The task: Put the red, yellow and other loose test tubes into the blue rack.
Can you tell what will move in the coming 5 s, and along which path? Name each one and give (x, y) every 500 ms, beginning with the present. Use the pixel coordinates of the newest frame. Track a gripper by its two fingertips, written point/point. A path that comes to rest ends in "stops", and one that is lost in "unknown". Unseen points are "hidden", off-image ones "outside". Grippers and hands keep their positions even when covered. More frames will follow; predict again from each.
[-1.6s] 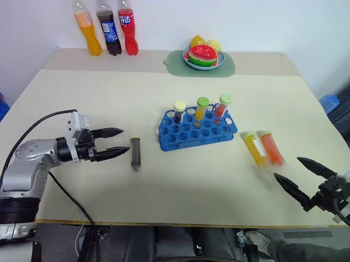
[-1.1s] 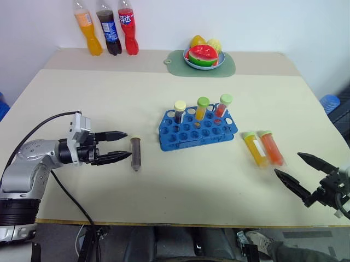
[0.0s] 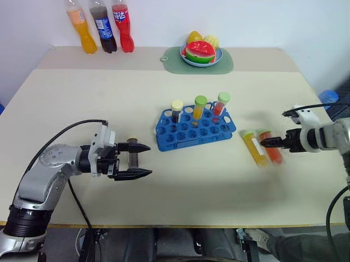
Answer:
red test tube with green cap: (271, 148) (268, 130) (257, 114) (223, 108) (221, 112) (223, 113) (225, 115) (227, 120) stops
left gripper: (151, 148)/(153, 171) (152, 143)/(155, 166) (154, 138)/(157, 160) (155, 135)/(159, 157) (151, 135)/(156, 158) (152, 135)/(157, 157) (153, 134)/(157, 156) (153, 134)/(158, 156) (157, 135)/(162, 157) (160, 140)/(164, 163) (158, 145)/(162, 166)
right gripper: (260, 144)/(264, 140) (258, 127)/(266, 122) (248, 111)/(260, 105) (215, 105)/(228, 100) (214, 109)/(226, 103) (216, 109)/(228, 104) (217, 111)/(231, 106) (215, 121)/(236, 115) (238, 138)/(252, 130) (248, 143)/(252, 140) (242, 148)/(247, 142)

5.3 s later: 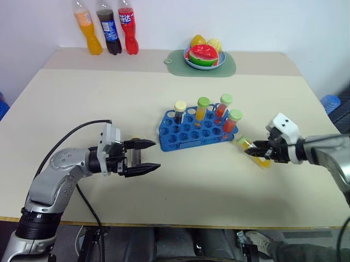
yellow test tube with green cap: (254, 152) (209, 112) (204, 116) (200, 118) (204, 125) (205, 126) stops
dark test tube with cream cap: (132, 154) (132, 154) (132, 154) (132, 154) (132, 154) (132, 154) (137, 153) (147, 142) (169, 124) (182, 120) (182, 124)
left gripper: (156, 144)/(161, 165) (161, 135)/(165, 156) (158, 135)/(162, 156) (155, 135)/(161, 155) (130, 128)/(144, 139) (130, 137)/(136, 142) (140, 139)/(142, 144) (152, 131)/(154, 135) (172, 113)/(177, 119) (183, 107)/(190, 118) (183, 109)/(190, 124)
right gripper: (244, 151)/(252, 142) (200, 111)/(213, 103) (196, 114)/(208, 108) (193, 116)/(205, 112) (202, 146)/(212, 132) (212, 172)/(216, 151) (212, 177)/(214, 154) (209, 169)/(213, 148) (211, 163)/(219, 144) (218, 162)/(227, 145) (226, 159)/(238, 143)

